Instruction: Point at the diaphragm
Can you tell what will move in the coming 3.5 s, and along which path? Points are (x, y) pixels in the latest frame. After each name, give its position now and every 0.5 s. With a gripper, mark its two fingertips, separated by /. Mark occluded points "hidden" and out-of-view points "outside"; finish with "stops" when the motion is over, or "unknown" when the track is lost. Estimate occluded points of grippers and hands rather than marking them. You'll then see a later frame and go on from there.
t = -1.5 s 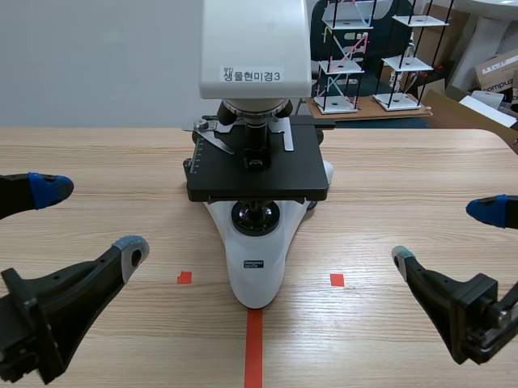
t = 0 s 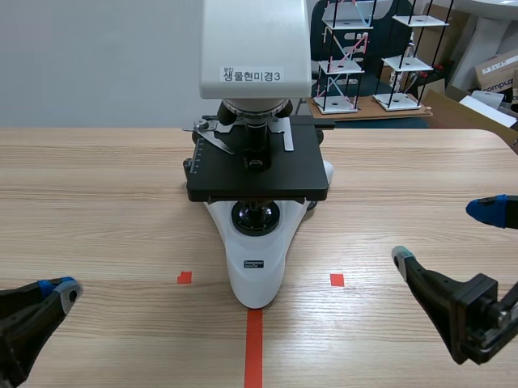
robot's left gripper: (78, 286)/(78, 286) (132, 297)/(132, 297) (194, 239)/(194, 239) stops

